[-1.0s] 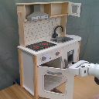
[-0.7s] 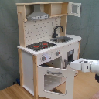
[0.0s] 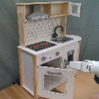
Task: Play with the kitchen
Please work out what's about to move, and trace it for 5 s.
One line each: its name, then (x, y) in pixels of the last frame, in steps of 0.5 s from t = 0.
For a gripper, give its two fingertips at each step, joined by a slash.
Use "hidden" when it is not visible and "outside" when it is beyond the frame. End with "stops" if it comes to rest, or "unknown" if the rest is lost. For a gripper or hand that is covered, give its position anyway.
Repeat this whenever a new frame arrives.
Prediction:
gripper: (66, 63)/(70, 63) (65, 63)/(68, 64) (63, 63)/(66, 66) (62, 65)/(65, 68) (61, 66)/(64, 70) (61, 67)/(63, 73) (61, 68)/(63, 75) (61, 70)/(63, 79) (62, 72)/(63, 81) (63, 74)/(65, 82) (65, 71)/(66, 79)

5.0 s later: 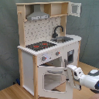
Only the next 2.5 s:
white toy oven door with window: (55, 82) (55, 80) (54, 78) (53, 78) (52, 77) (52, 77)
gripper: (65, 71)/(66, 79) (67, 67)/(69, 74) (67, 64)/(69, 71) (65, 62)/(68, 69) (61, 63)/(65, 69) (58, 62)/(62, 68)

